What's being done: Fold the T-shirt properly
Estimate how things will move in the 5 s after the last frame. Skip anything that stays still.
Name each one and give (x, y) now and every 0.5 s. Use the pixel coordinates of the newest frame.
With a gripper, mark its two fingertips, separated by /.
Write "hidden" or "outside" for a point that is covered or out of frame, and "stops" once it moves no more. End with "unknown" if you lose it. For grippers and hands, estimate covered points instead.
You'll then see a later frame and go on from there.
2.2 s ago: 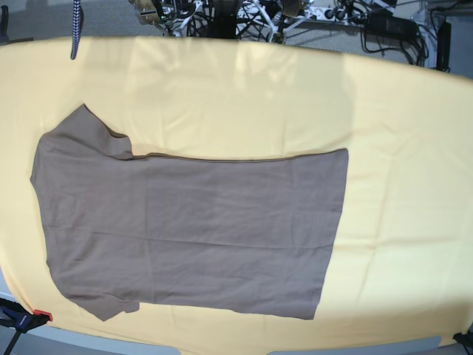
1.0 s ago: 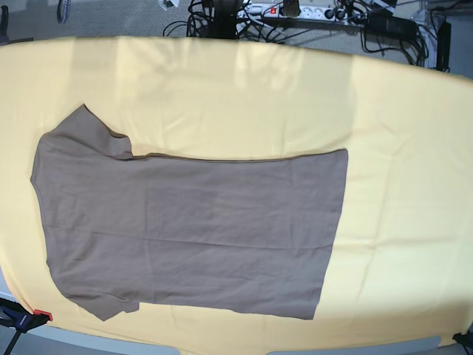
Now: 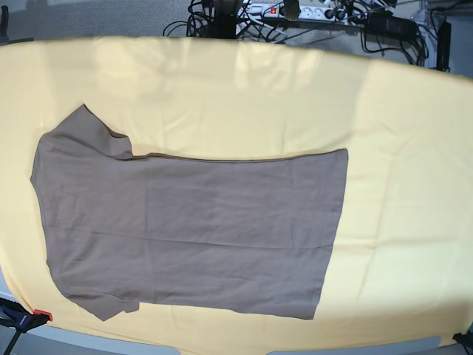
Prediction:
grey-brown T-shirt: (180, 226) (180, 226) (180, 226) (180, 226) (180, 226) (179, 226) (179, 227) (180, 223) (184, 189) (190, 151) (193, 138)
robot's left gripper: outside (346, 65)/(345, 65) (346, 106)/(345, 104) (353, 156)/(348, 127) (334, 164)/(331, 135) (330, 162)/(330, 134) (318, 175)/(318, 173) (319, 161)/(319, 160) (330, 125)/(331, 124) (347, 64)/(347, 63) (344, 53)/(344, 51)
robot's right gripper: outside (90, 54)/(89, 55) (115, 104)/(113, 106) (105, 100)/(82, 122) (95, 111)/(78, 127) (97, 110)/(80, 127) (95, 112)/(84, 124) (76, 119)/(75, 120) (80, 76)/(78, 78) (78, 27)/(76, 28) (75, 45)/(73, 47)

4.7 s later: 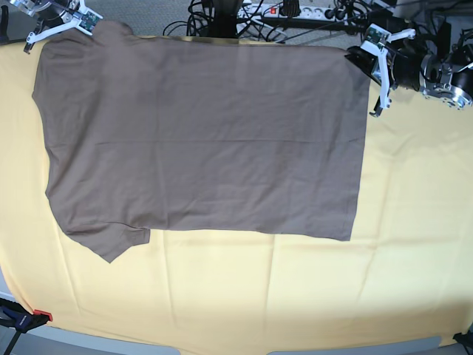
grey-brown T-shirt: (194, 137) (193, 139) (195, 152) (197, 159) stops
robot's left gripper: (349, 55)/(349, 54) (336, 66)/(336, 64) (337, 107)/(337, 106) (335, 123)/(335, 122) (334, 126)/(334, 124) (330, 145)/(334, 125) (348, 159)/(352, 130) (350, 134)/(357, 104) (342, 124)/(349, 93) (338, 94)/(346, 65) (335, 98)/(335, 96)
robot's right gripper: (77, 21)/(76, 22) (75, 75)/(74, 77) (83, 111)/(81, 113) (78, 130)/(77, 131) (79, 140)/(77, 141) (82, 143)/(74, 149) (97, 126)/(83, 147) (73, 88)/(61, 109) (57, 96)/(54, 100) (60, 89)/(47, 106) (59, 89)/(47, 106)

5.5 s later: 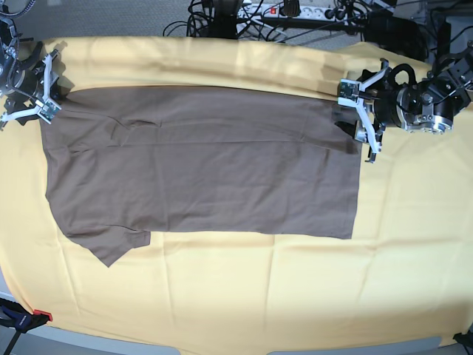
grey-brown T-shirt: (196, 163) (196, 163) (194, 158) (190, 152) (188, 142) (186, 126) (187, 122) (187, 120) (187, 120) (187, 120) (189, 124)
robot's left gripper: (338, 124)/(343, 98) (352, 117)/(358, 92) (350, 105)/(351, 103) (364, 102)/(365, 100) (369, 84)/(370, 82) (370, 60)/(371, 58) (375, 83)/(381, 57) (386, 149)/(383, 119) (401, 203)/(388, 192) (332, 173)/(323, 165) (328, 186)/(328, 186)
robot's right gripper: (59, 88)/(46, 106) (59, 89)/(46, 106) (57, 93)/(50, 102) (45, 83)/(43, 86) (44, 63)/(43, 66) (42, 51)/(40, 54) (49, 45)/(38, 69) (27, 92)/(11, 117) (16, 115)/outside (20, 122)/(0, 143) (27, 164)/(4, 174)

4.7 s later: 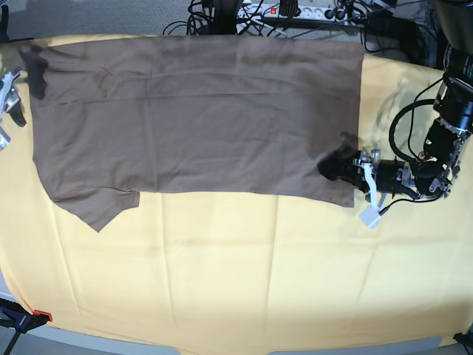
grey-brown T-shirt: (188, 121) (189, 126) (189, 126) (191, 131) (194, 141) (197, 169) (198, 173) (198, 164) (197, 152) (195, 145) (193, 143)
robot's left gripper: (327, 170)/(322, 166) (328, 188)/(327, 187) (319, 185)/(318, 185) (320, 185)/(320, 184) (327, 207)/(327, 207) (334, 237)/(333, 237) (324, 211)/(324, 210) (322, 198)/(322, 198) (343, 176)/(342, 176) (344, 173)/(344, 172) (341, 153)/(341, 152)
robot's right gripper: (27, 124)/(6, 144) (31, 194)/(10, 197) (73, 228)/(58, 224) (100, 223)/(90, 220) (81, 237)/(79, 237) (67, 277)/(65, 277) (86, 257)/(85, 256) (79, 222)/(78, 222) (69, 210)/(68, 211) (73, 196)/(72, 196) (82, 179)/(81, 179)

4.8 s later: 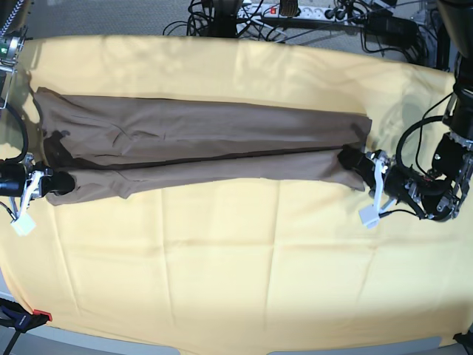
robot's left gripper: (342, 156)/(341, 156) (342, 152)/(342, 152) (357, 169)/(351, 160) (379, 157)/(371, 149) (407, 162)/(399, 155) (448, 215)/(440, 212) (408, 167)/(402, 167) (368, 156)/(361, 155) (342, 160)/(338, 158) (339, 168)/(339, 168) (305, 178)/(304, 177)
robot's right gripper: (76, 192)/(75, 193) (75, 173)/(74, 174) (77, 179)/(75, 180) (81, 168)/(68, 175) (59, 197)/(50, 202) (76, 183)/(76, 183) (90, 172)/(89, 172) stops

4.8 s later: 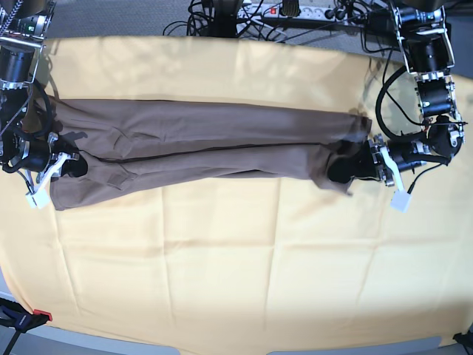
grey-brown T-shirt: (194, 145) (177, 146) (164, 146) (156, 144) stops
robot's left gripper: (330, 175)/(329, 175) (267, 180)/(267, 179) (217, 186)/(216, 186) (193, 148)/(190, 145) (194, 188)/(188, 180) (197, 209)/(196, 209) (223, 183)/(223, 183) (244, 154)/(244, 154) (210, 139)/(210, 139) (204, 157)/(204, 157) (224, 155)/(224, 155)

